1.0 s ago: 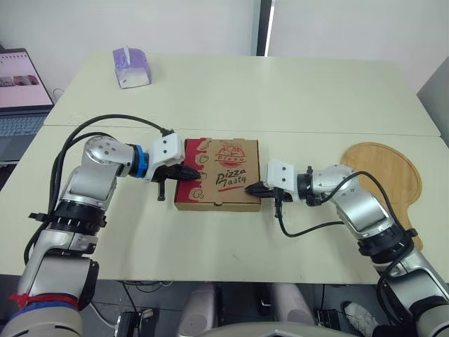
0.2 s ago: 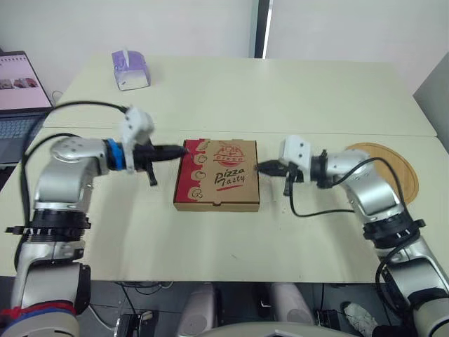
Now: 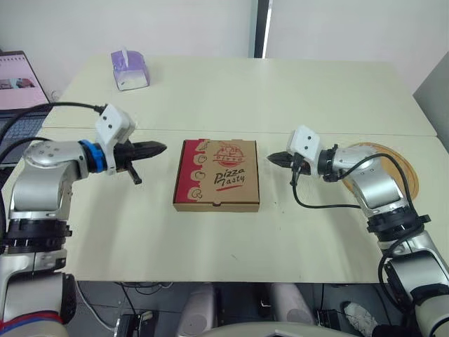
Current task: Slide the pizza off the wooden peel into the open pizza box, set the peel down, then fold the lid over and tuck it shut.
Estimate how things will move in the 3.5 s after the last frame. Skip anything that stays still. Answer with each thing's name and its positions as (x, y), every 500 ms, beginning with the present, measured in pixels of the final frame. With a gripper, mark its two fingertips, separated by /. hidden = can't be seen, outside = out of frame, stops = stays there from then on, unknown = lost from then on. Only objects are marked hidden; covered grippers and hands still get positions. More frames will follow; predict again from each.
cardboard pizza box: (218, 176) (218, 176) (235, 176) (249, 179) (261, 182) stops
left gripper: (167, 146)/(166, 148) (177, 173)/(176, 175) (196, 176)/(196, 178) (210, 177)/(210, 179) (222, 179)/(222, 181) (212, 175)/(211, 177) (152, 156)/(162, 166) (89, 138)/(115, 158)
right gripper: (267, 157)/(268, 159) (260, 175)/(260, 177) (274, 178)/(274, 180) (288, 183)/(288, 186) (300, 187)/(300, 190) (308, 184)/(308, 186) (365, 159)/(356, 170) (438, 128)/(413, 152)

